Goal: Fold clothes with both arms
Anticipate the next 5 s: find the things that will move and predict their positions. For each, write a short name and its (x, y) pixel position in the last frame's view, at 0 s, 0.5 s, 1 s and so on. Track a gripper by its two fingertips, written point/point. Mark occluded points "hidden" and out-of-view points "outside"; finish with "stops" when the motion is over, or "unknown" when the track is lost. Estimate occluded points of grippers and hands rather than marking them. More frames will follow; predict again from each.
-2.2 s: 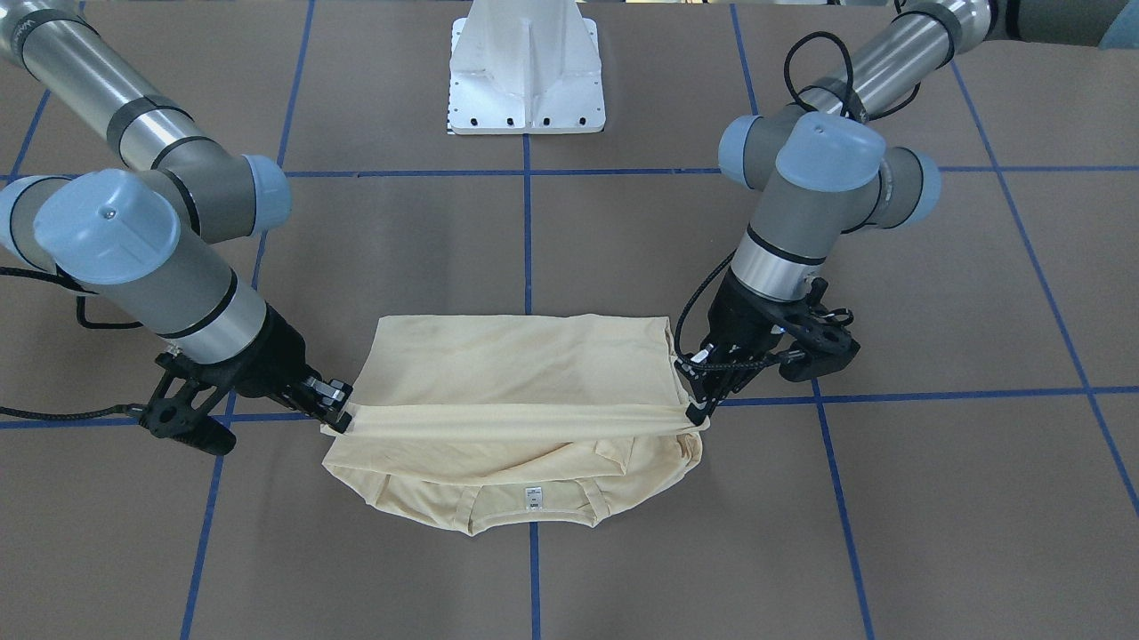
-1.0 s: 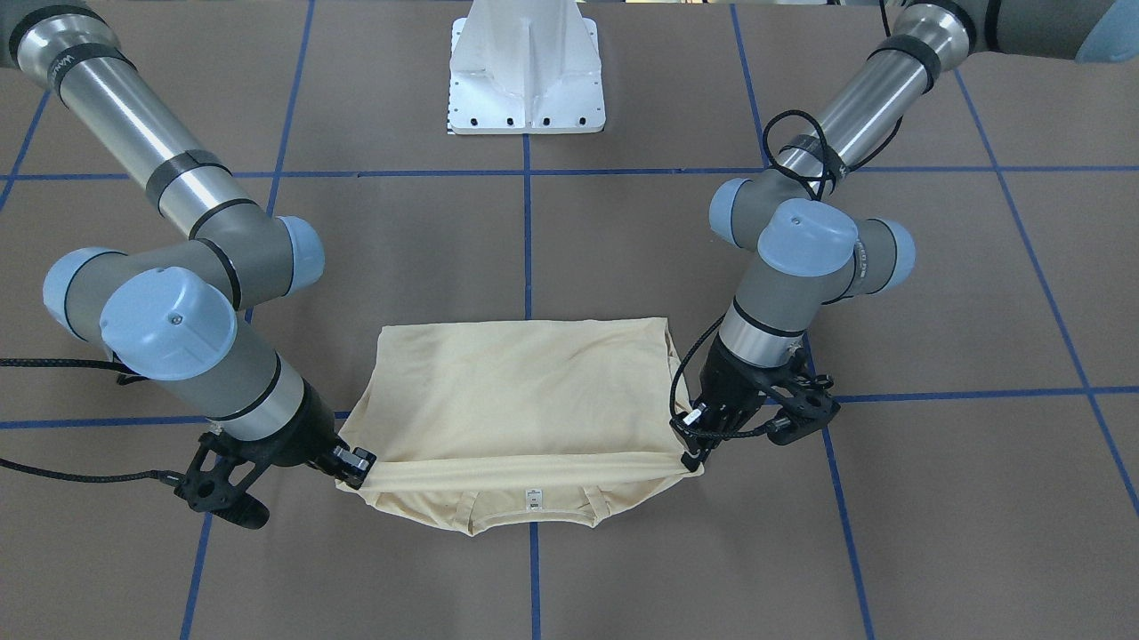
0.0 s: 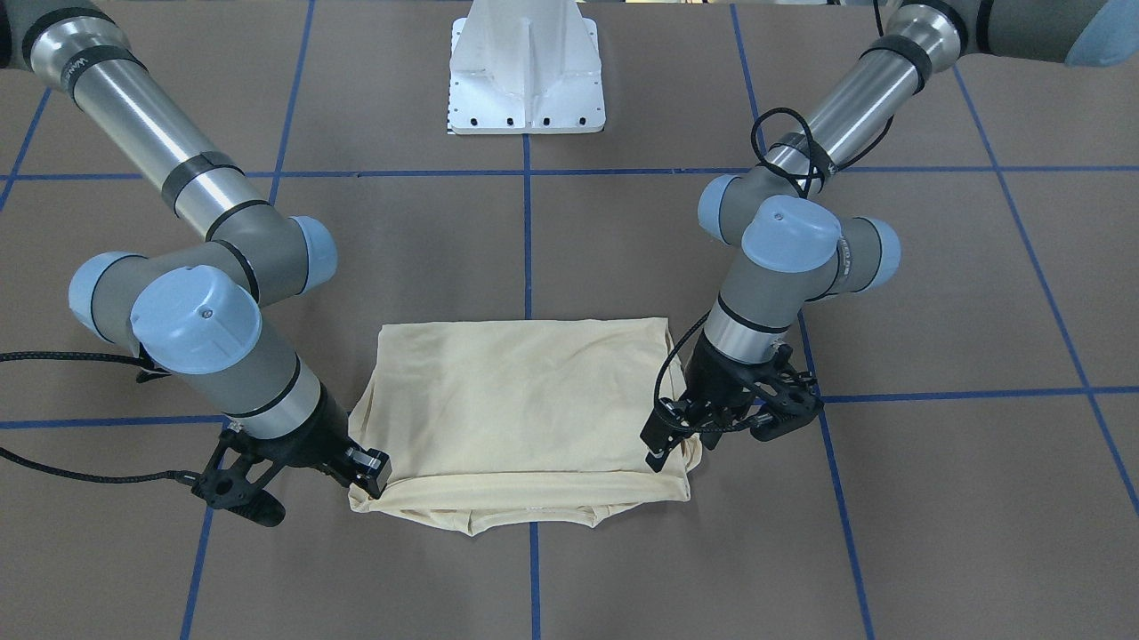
cream T-shirt: (521, 421) (521, 421) (521, 421) (521, 421) (521, 421) (521, 421) (521, 421) (521, 421) (522, 390) (523, 353) (536, 297)
robot's left gripper: (703, 449)/(654, 468) (708, 427)/(656, 443) (707, 397)/(654, 411) (709, 384)/(656, 397) (709, 384)/(657, 396) (717, 384)/(665, 397) (716, 383)/(665, 396) (717, 383)/(666, 396) (716, 382)/(665, 395) (724, 374)/(673, 386) (744, 363)/(695, 375)
robot's right gripper: (380, 494)/(352, 483) (394, 471)/(336, 452) (414, 377)/(360, 363) (418, 338)/(366, 325) (422, 337)/(370, 325) (420, 345)/(369, 332) (421, 347)/(371, 335) (424, 353)/(385, 343) (413, 344)/(410, 343) (455, 254)/(451, 253) (511, 160)/(507, 159)

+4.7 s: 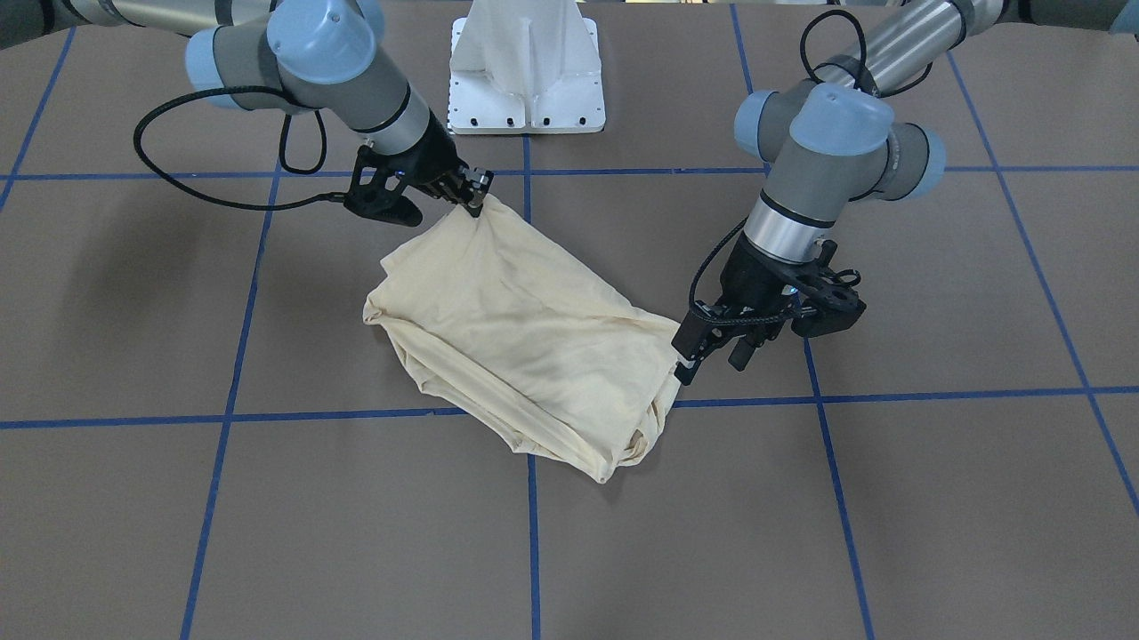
cream T-shirt: (523, 340) (543, 275) (546, 266) stops
robot's left gripper: (732, 370)/(682, 383) (751, 358)/(703, 370) (757, 354)/(709, 366) (753, 349)/(703, 361) (726, 340)/(674, 350) (717, 336)/(665, 344) (678, 294)/(626, 297) (705, 287)/(655, 291) (709, 304)/(659, 310) (705, 310)/(657, 315) (699, 314)/(657, 319)
robot's right gripper: (478, 215)/(474, 214) (525, 139)/(521, 138) (546, 124)/(520, 121) (545, 147)/(490, 140) (515, 197)/(458, 193) (486, 248)/(425, 245) (459, 289)/(396, 286) stops

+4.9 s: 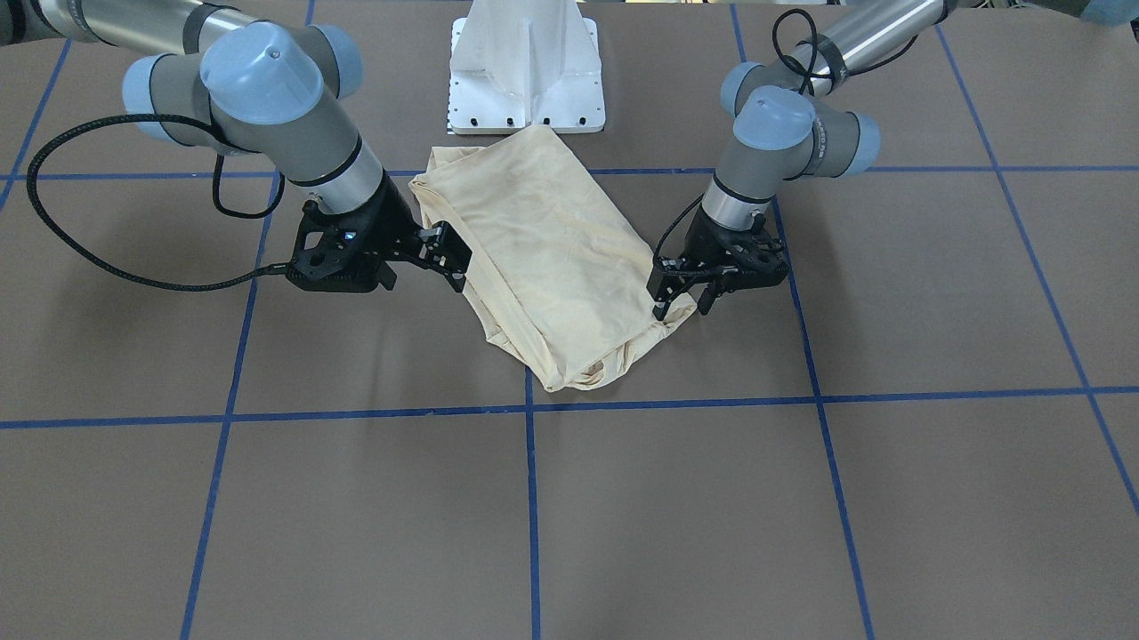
cream T-shirt: (548, 261) (547, 261) (546, 262) (545, 273) (543, 284) (545, 300) (549, 320) (553, 339) (561, 352) stops
robot's left gripper: (700, 313)/(656, 318) (691, 319)/(657, 323) (673, 319)/(665, 320) (668, 330)/(667, 330) (654, 375)/(653, 376) (619, 402)/(618, 402) (617, 442)/(616, 442) (631, 475)/(631, 475) (695, 492)/(659, 504) (763, 422)/(706, 430) (783, 394)/(724, 398)
robot's right gripper: (460, 288)/(397, 287) (461, 288)/(397, 286) (460, 287)/(397, 286) (455, 291)/(391, 289) (443, 298)/(380, 294) (433, 303)/(369, 299) (425, 308)/(361, 303) (422, 310)/(359, 304) (441, 306)/(377, 301) (489, 285)/(425, 290) (515, 266)/(453, 274)

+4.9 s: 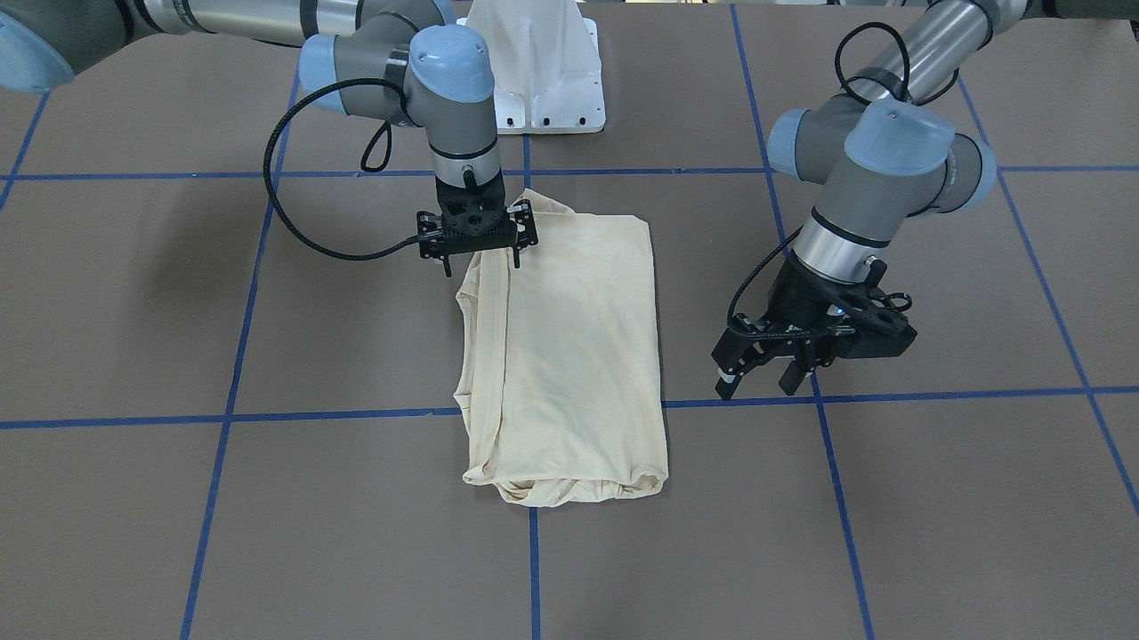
robot's left gripper: (782, 394)/(724, 398) (784, 392)/(725, 395) (782, 391)/(724, 395) (780, 390)/(721, 394) (777, 390)/(719, 394) (779, 390)/(721, 394) (779, 391)/(721, 396) (777, 392)/(719, 396) (776, 392)/(718, 396) (770, 383)/(711, 385) (744, 312)/(692, 311)
robot's right gripper: (515, 267)/(453, 276) (513, 260)/(456, 269) (504, 257)/(447, 265) (482, 258)/(425, 264) (444, 270)/(383, 277) (475, 302)/(409, 313) (496, 371)/(429, 384) (480, 398)/(414, 408) (444, 410)/(377, 421) (454, 399)/(384, 408) (460, 350)/(391, 352)

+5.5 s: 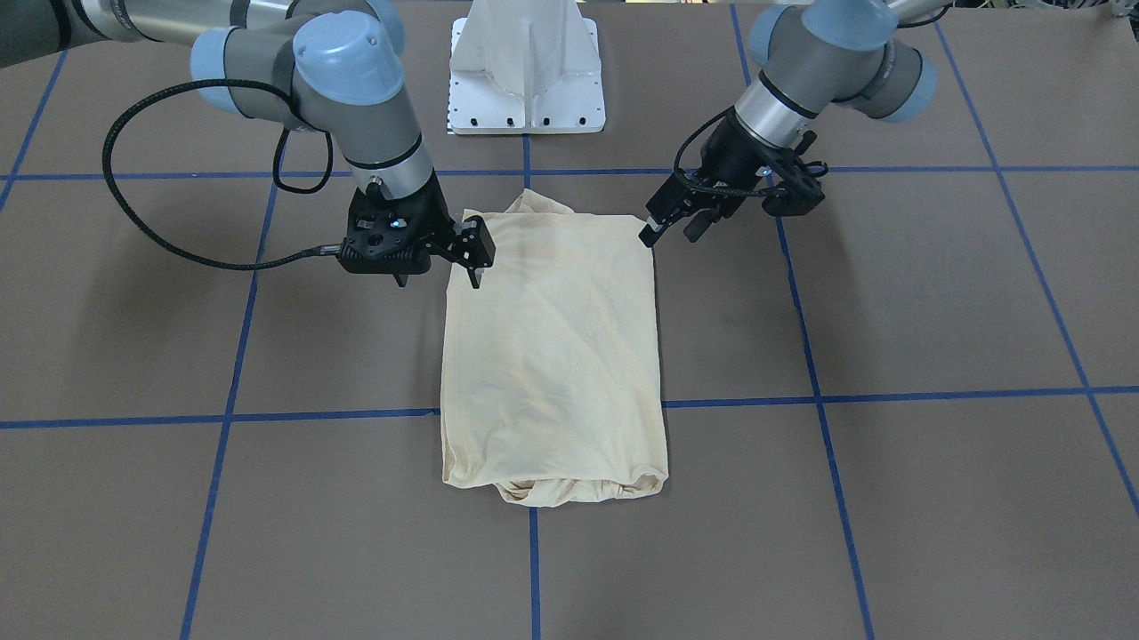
robot's left gripper: (680, 235)/(640, 239) (659, 226)/(622, 235) (653, 223)/(616, 232) (640, 220)/(601, 229) (632, 226)/(601, 234) (626, 237)/(615, 240) (620, 237)/(618, 238) (612, 233)/(610, 234) stops
robot's right gripper: (481, 277)/(414, 276) (491, 238)/(426, 238) (493, 228)/(428, 229) (489, 225)/(425, 226) (487, 223)/(423, 224) (488, 223)/(423, 224) (503, 210)/(442, 207) (523, 207)/(468, 195) (544, 237)/(494, 216) (536, 242)/(489, 218) (531, 240)/(484, 216)

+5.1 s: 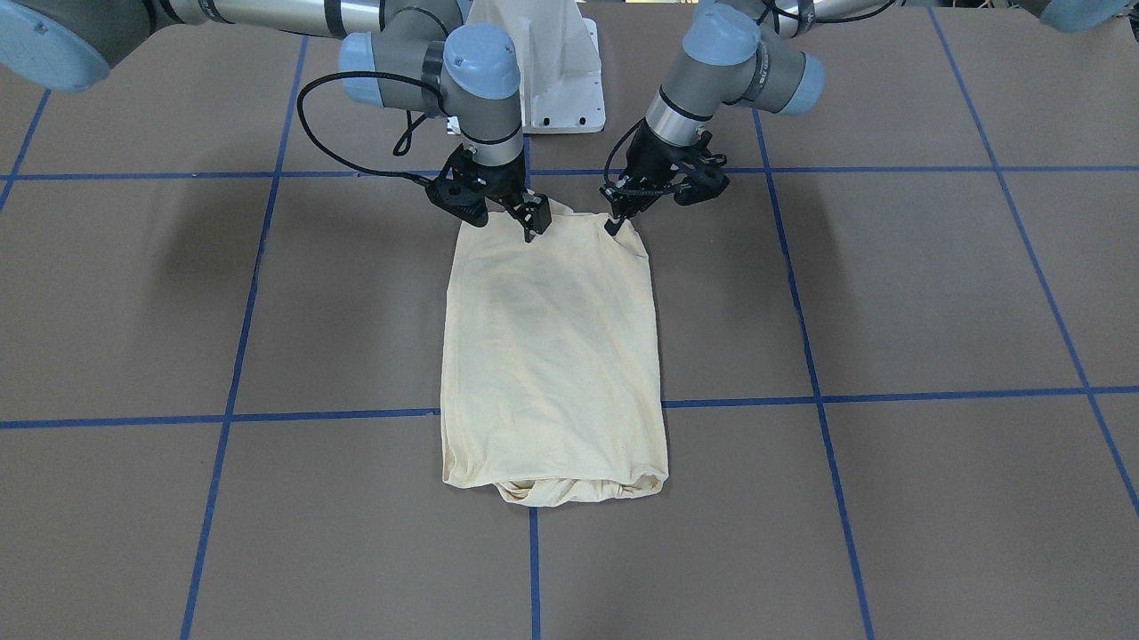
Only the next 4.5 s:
cream T-shirt: (553, 352) (553, 352) (553, 352) (553, 352) (553, 352) (552, 352) (549, 351) (546, 350) (543, 337) (541, 311)
robot's left gripper: (611, 233)/(609, 234) (611, 234)/(609, 234) (611, 234)/(609, 234) (611, 234)/(609, 234) (611, 234)/(609, 235) (611, 234)/(609, 235) (611, 234)/(609, 235) (608, 232)/(606, 233) (592, 210)/(590, 211) (574, 174)/(572, 175)
robot's right gripper: (530, 240)/(483, 215) (527, 238)/(483, 211) (528, 237)/(485, 209) (525, 238)/(483, 210) (523, 237)/(485, 212) (520, 237)/(489, 217) (512, 233)/(501, 226) (507, 229)/(505, 227) (495, 221)/(493, 220) (493, 197)/(491, 196)

